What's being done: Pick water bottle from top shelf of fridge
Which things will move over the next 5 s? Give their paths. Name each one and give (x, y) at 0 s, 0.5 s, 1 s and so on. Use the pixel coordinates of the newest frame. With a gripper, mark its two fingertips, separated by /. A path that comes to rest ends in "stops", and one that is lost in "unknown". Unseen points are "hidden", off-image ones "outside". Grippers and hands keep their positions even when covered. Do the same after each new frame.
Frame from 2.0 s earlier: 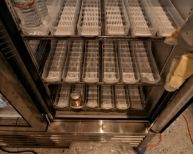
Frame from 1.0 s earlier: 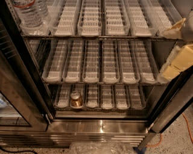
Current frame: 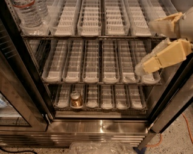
robot gripper with yellow fingers: (137, 72)/(149, 25) (128, 74)/(145, 25) (104, 81)/(136, 29) (79, 86)/(115, 39) (65, 79)/(104, 41) (65, 80)/(104, 42) (64, 85)/(101, 46) (59, 92)/(100, 55) (36, 98)/(82, 52) (14, 103)/(65, 48) (8, 98)/(62, 45)

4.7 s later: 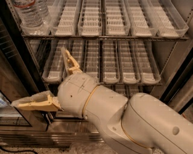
robot gripper with yellow fingers: (12, 104)/(63, 48) (6, 95)/(61, 43) (2, 81)/(60, 35) (7, 66)/(63, 25) (8, 61)/(63, 22) (4, 51)/(61, 15) (4, 46)/(60, 13) (4, 45)/(57, 12) (0, 40)/(49, 10) (3, 33)/(43, 11) (4, 31)/(41, 11)

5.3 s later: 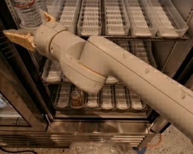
robot gripper with yellow fingers: (4, 32)/(41, 11) (7, 28)/(39, 11) (8, 27)/(40, 10) (8, 26)/(42, 8) (8, 23)/(42, 6) (9, 20)/(42, 3) (13, 16)/(40, 3) (14, 16)/(38, 4) (15, 15)/(37, 5) stops

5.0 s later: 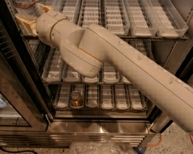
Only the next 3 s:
clear water bottle with red-edged label: (29, 13) (31, 9) (30, 10) (35, 14) (36, 23) (40, 37) (55, 55)
clear water bottle with red-edged label: (38, 8) hidden hidden hidden (28, 13) stops
robot gripper with yellow fingers: (15, 15)/(37, 4) (13, 9)/(38, 1) (12, 9)/(38, 0) (17, 15)/(44, 6) (18, 28)/(47, 17) (22, 45)/(53, 31) (36, 61)/(65, 49)

